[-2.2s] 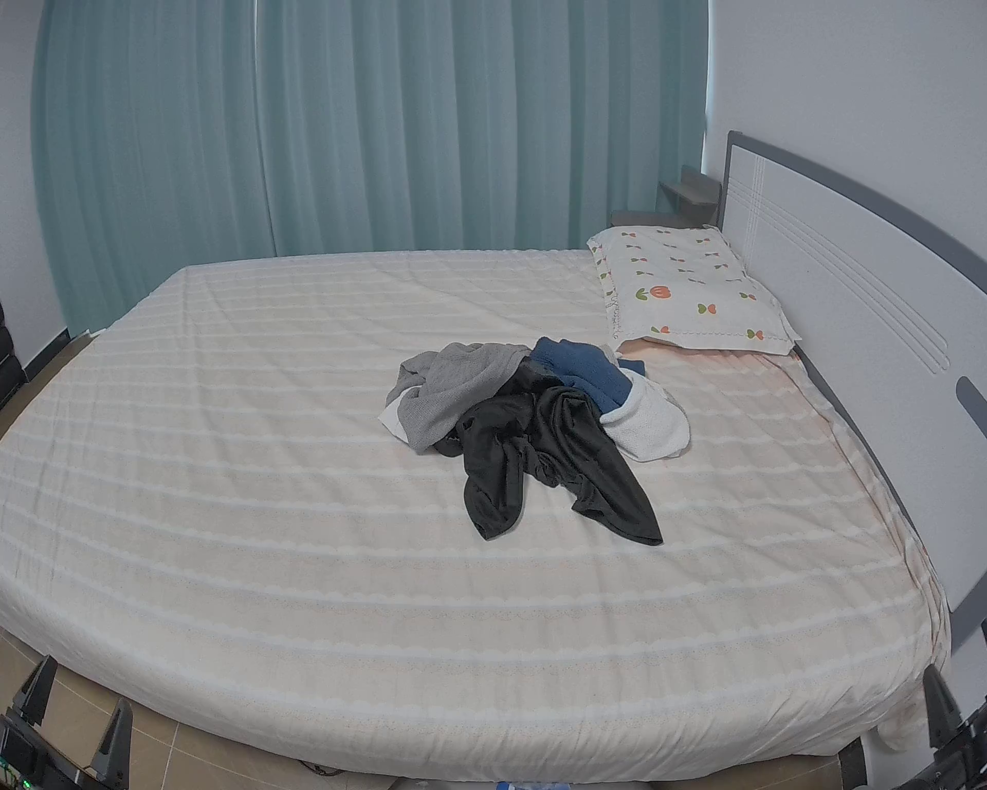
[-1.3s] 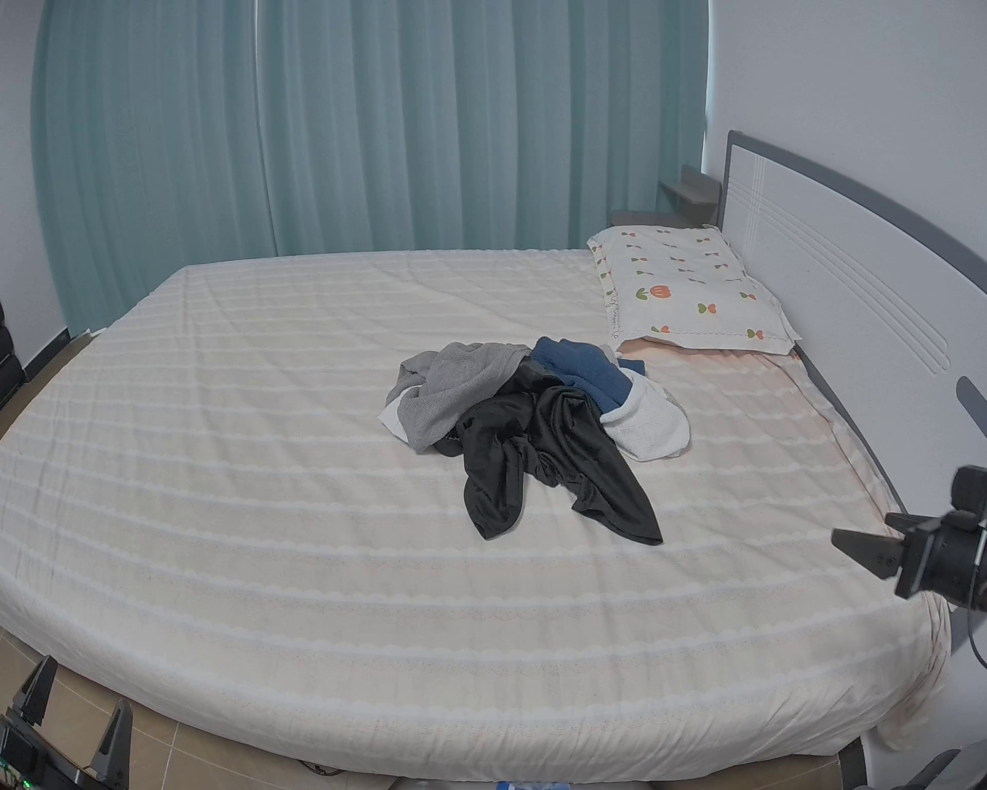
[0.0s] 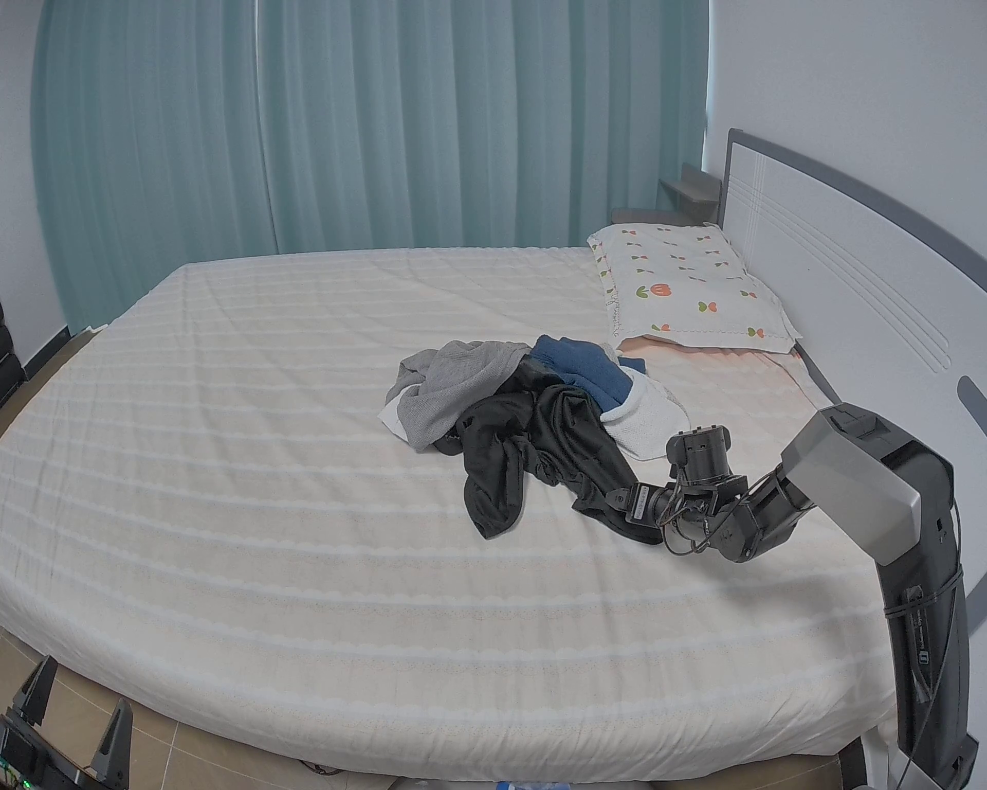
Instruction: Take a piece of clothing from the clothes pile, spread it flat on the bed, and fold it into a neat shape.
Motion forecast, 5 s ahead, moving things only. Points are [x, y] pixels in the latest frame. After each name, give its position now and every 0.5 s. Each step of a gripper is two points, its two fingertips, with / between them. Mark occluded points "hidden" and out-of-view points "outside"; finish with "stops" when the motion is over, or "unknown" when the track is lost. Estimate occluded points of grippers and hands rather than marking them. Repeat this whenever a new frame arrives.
black T-shirt: [552, 452] [552, 452] [555, 456] [570, 475] [597, 494] [610, 500] [609, 496] [620, 472] [620, 461] [623, 453] [628, 449]
robot's left gripper: [55, 660]/[125, 702] [55, 660]/[125, 702] [55, 660]/[125, 702] [55, 660]/[125, 702] [47, 653]/[120, 698] [3, 555]/[67, 598] [133, 541]/[208, 585] [273, 523]/[361, 559] [405, 535]/[495, 555] [458, 544]/[539, 550] [470, 523]/[543, 523]
robot's right gripper: [612, 490]/[668, 503] [611, 504]/[633, 509] [628, 505]/[632, 507] [662, 511]/[665, 513] [716, 468]/[717, 470] [722, 454]/[723, 455] [703, 436]/[704, 437] [703, 342]/[705, 345] [689, 299]/[692, 302] [681, 289]/[684, 293] [696, 267]/[699, 271]

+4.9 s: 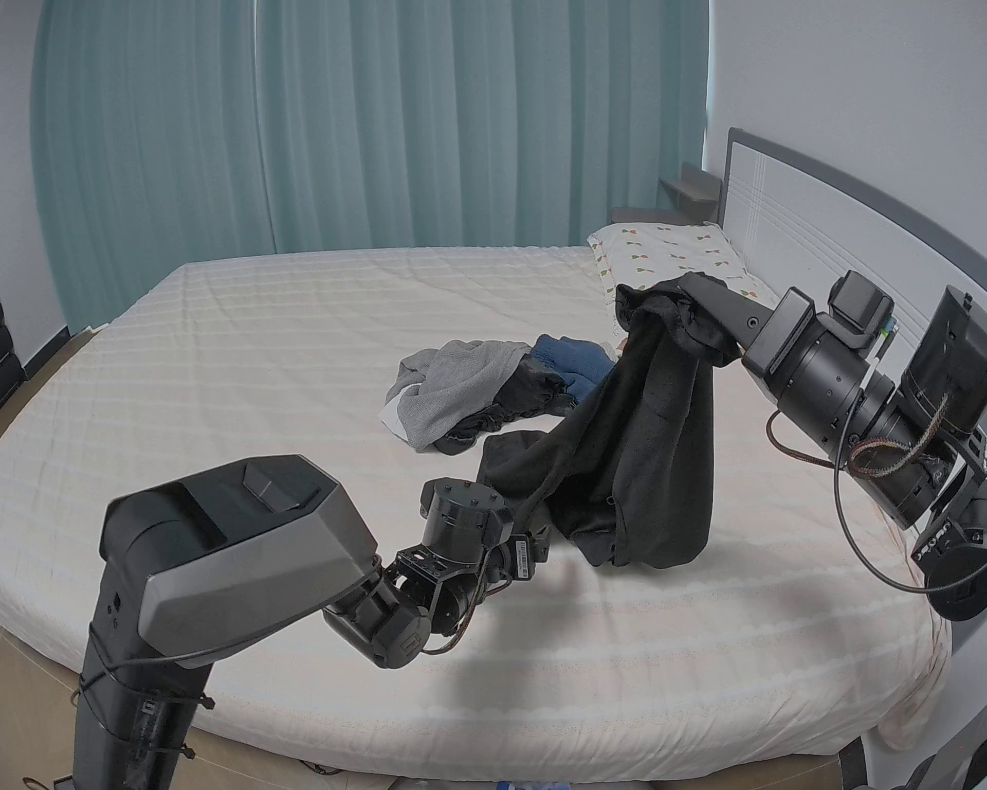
black T-shirt: [626, 449] [634, 449] [622, 491] [607, 502] [592, 537] [585, 536] [578, 536] [574, 534] [574, 529] [590, 516] [586, 515]
robot's left gripper: [466, 528]/[541, 529] [497, 510]/[525, 507] [478, 499]/[483, 497] [413, 473]/[418, 471] [417, 522]/[421, 519] [397, 543]/[401, 540] [398, 548]/[402, 545] [397, 545]/[401, 542] [375, 520]/[379, 517] [363, 507]/[366, 504] [347, 495]/[351, 491]
robot's right gripper: [694, 269]/[697, 273] [712, 266]/[714, 270] [710, 360]/[713, 363] [732, 360]/[734, 362] [738, 424]/[741, 427] [745, 447]/[748, 449] [748, 448]/[750, 451] [747, 452]/[750, 455] [760, 444]/[762, 447] [773, 423]/[774, 427] [719, 393]/[721, 396]

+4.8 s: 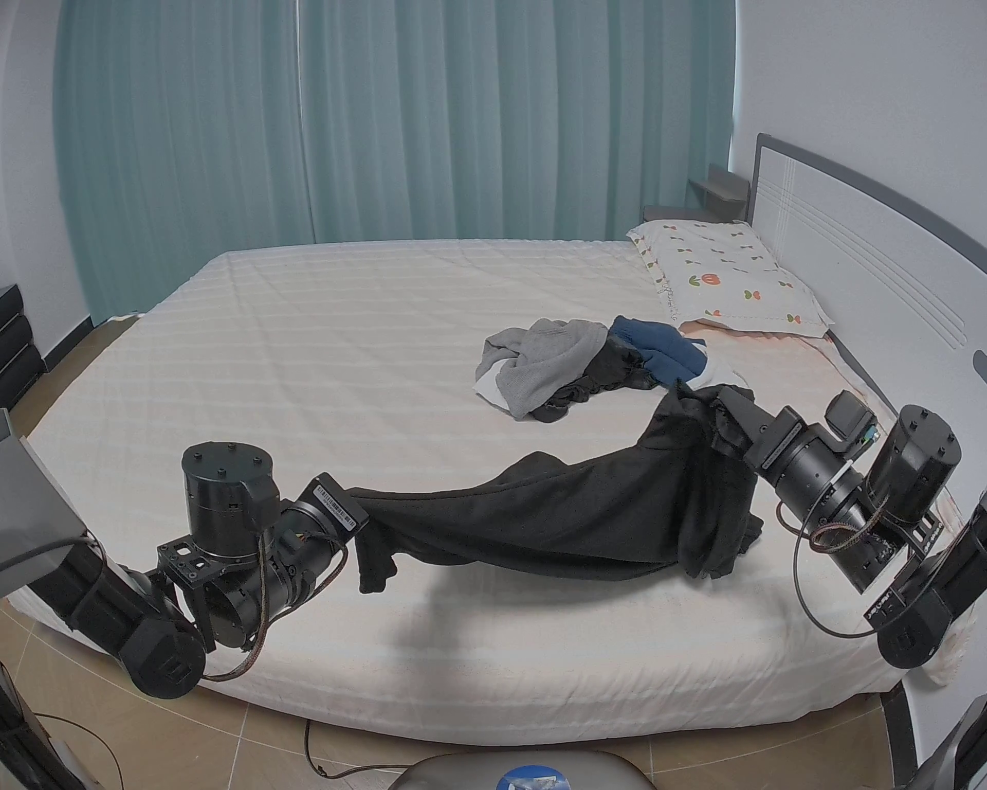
black T-shirt: [586, 511] [586, 521] [590, 507] [594, 504] [595, 528] [598, 523] [601, 461] [585, 393] [563, 448] [543, 495] [539, 538]
robot's left gripper: [355, 500]/[358, 496] [343, 491]/[346, 488] [339, 490]/[342, 486] [334, 484]/[337, 480] [345, 492]/[349, 488] [374, 515]/[377, 512] [337, 444]/[341, 440] [303, 297]/[307, 292] [353, 320]/[357, 316] [383, 364]/[386, 360] [400, 424]/[415, 409]
robot's right gripper: [730, 386]/[733, 389] [712, 430]/[714, 433] [706, 397]/[709, 400] [710, 353]/[713, 356] [721, 409]/[724, 411] [749, 431]/[752, 433] [841, 293]/[842, 296] [868, 147]/[870, 152] [764, 195]/[767, 199] [696, 277]/[699, 279] [659, 353]/[664, 356]

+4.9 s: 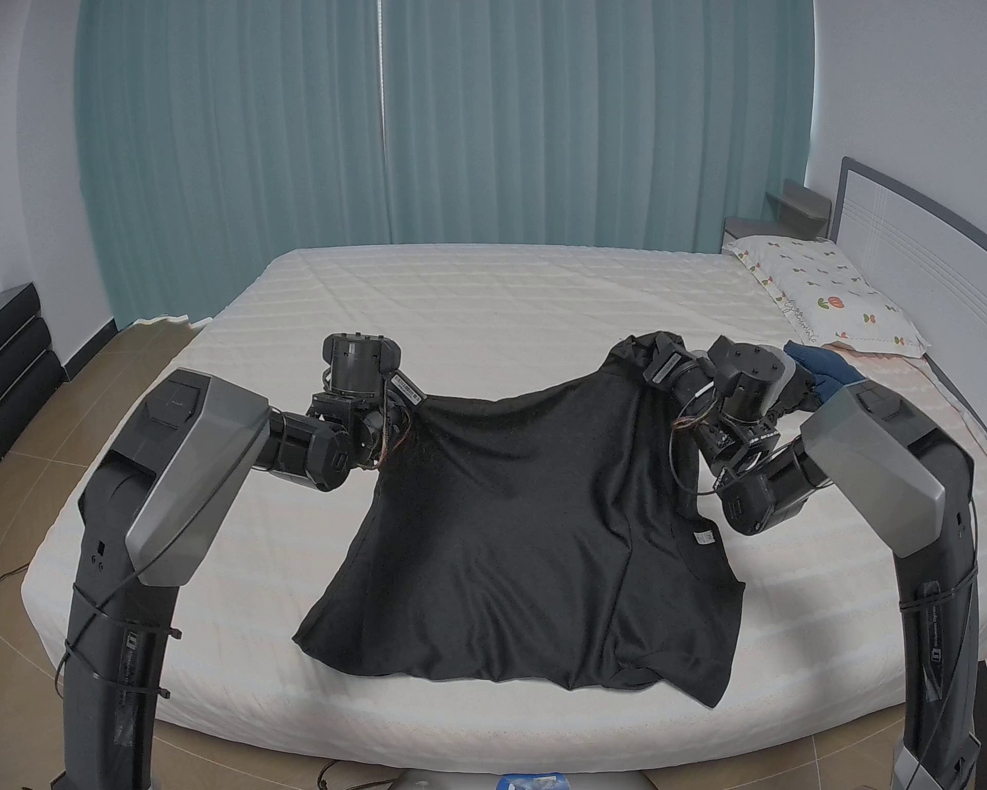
black T-shirt: [540, 532] [538, 553] [537, 562] [537, 563] [537, 563] [537, 563] [533, 547] [530, 530] stops
robot's left gripper: [398, 407]/[402, 403] [379, 485]/[425, 445] [353, 449]/[394, 406] [355, 497]/[398, 456] [351, 498]/[391, 446] [326, 561]/[369, 506] [320, 603]/[365, 545] [315, 616]/[359, 561] [304, 627]/[351, 577] [303, 616]/[350, 568] [315, 601]/[340, 580]
robot's right gripper: [666, 333]/[670, 335] [640, 400]/[690, 422] [676, 384]/[723, 412] [690, 401]/[736, 429] [701, 438]/[744, 473] [717, 506]/[760, 543] [705, 579]/[744, 612] [706, 600]/[746, 632] stops

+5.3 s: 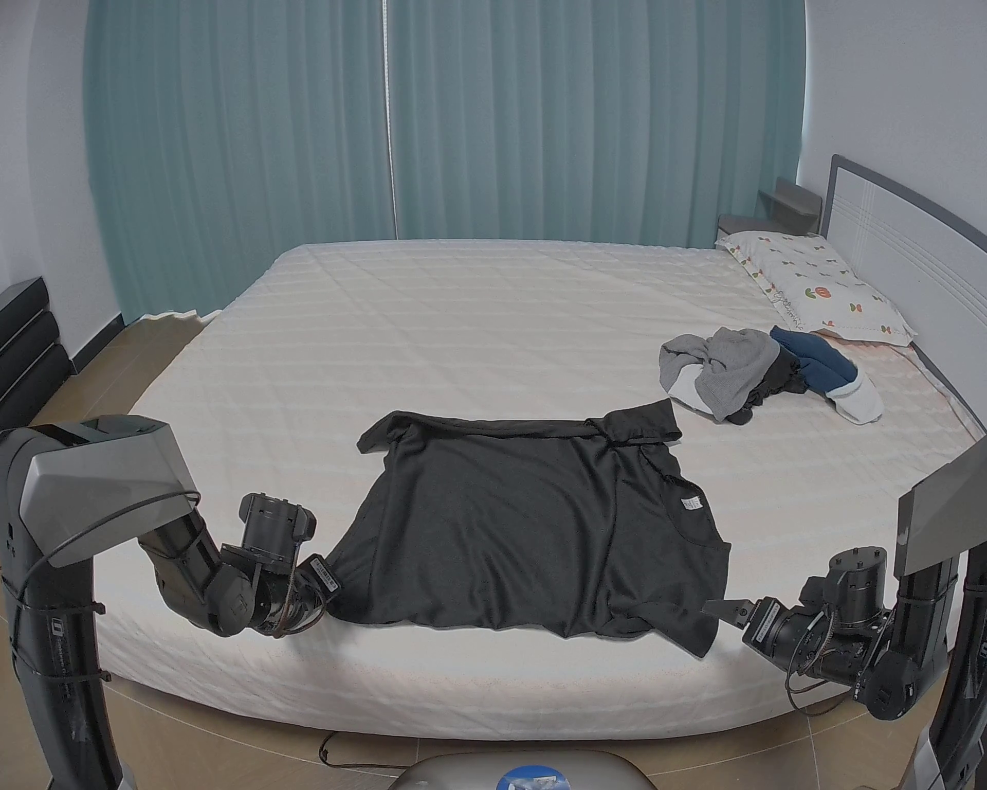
black T-shirt: [529, 525] [524, 526] [523, 525] [521, 520] [517, 512] [512, 505] [510, 503] [510, 503] [510, 503] [517, 522] [524, 546]
robot's left gripper: [319, 597]/[322, 594] [288, 614]/[292, 612] [280, 597]/[283, 595] [278, 585]/[281, 583] [275, 574]/[278, 571] [279, 579]/[281, 576] [279, 583]/[282, 580] [280, 587]/[283, 585] [280, 589]/[283, 586] [277, 603]/[280, 601] [275, 647]/[278, 645]
robot's right gripper: [709, 599]/[750, 631] [709, 572]/[752, 597] [692, 563]/[730, 584] [709, 516]/[712, 517] [703, 435]/[705, 437] [674, 429]/[709, 456] [688, 474]/[729, 504] [657, 531]/[700, 556] [647, 549]/[685, 569] [721, 578]/[723, 580] [772, 630]/[774, 631]

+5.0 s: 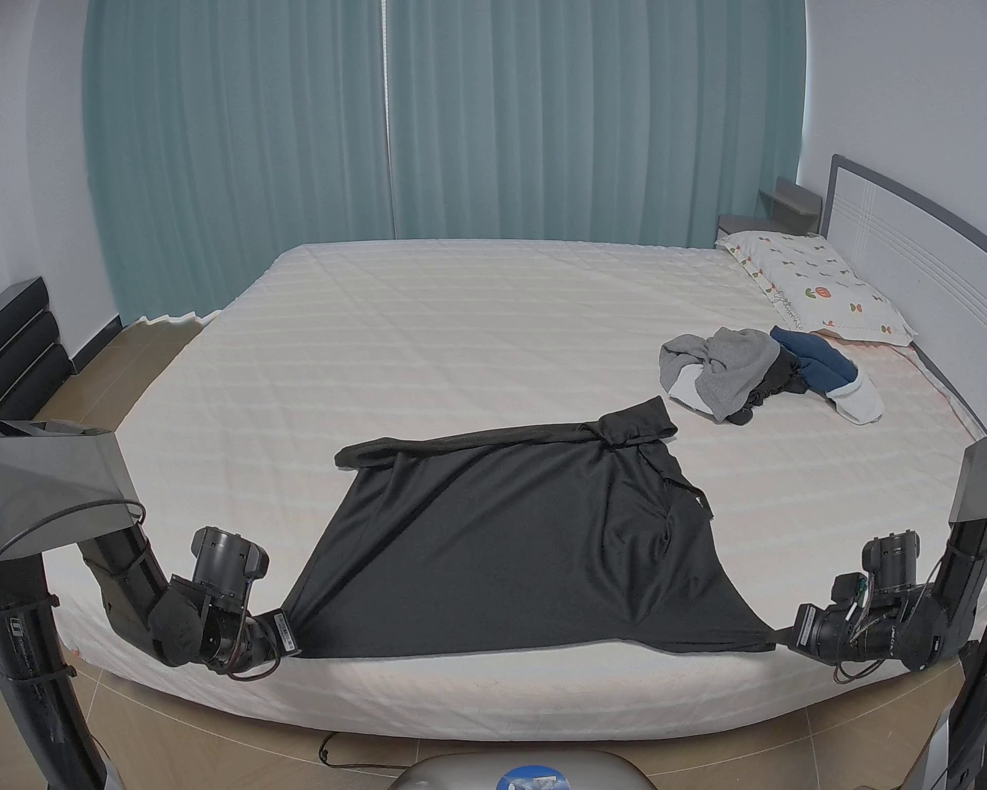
black T-shirt: [524, 546] [523, 554] [522, 562] [521, 569] stops
robot's left gripper: [275, 647]/[278, 645] [274, 682]/[278, 681] [276, 678]/[280, 677] [242, 664]/[308, 649] [245, 653]/[310, 634] stops
robot's right gripper: [772, 630]/[774, 631] [781, 679]/[783, 679] [758, 709]/[768, 709] [735, 637]/[782, 650] [724, 586]/[768, 604] [745, 606]/[747, 607] [756, 613]/[759, 613] [722, 583]/[766, 597] [740, 604]/[743, 605] [748, 632]/[750, 633] [734, 608]/[773, 632]

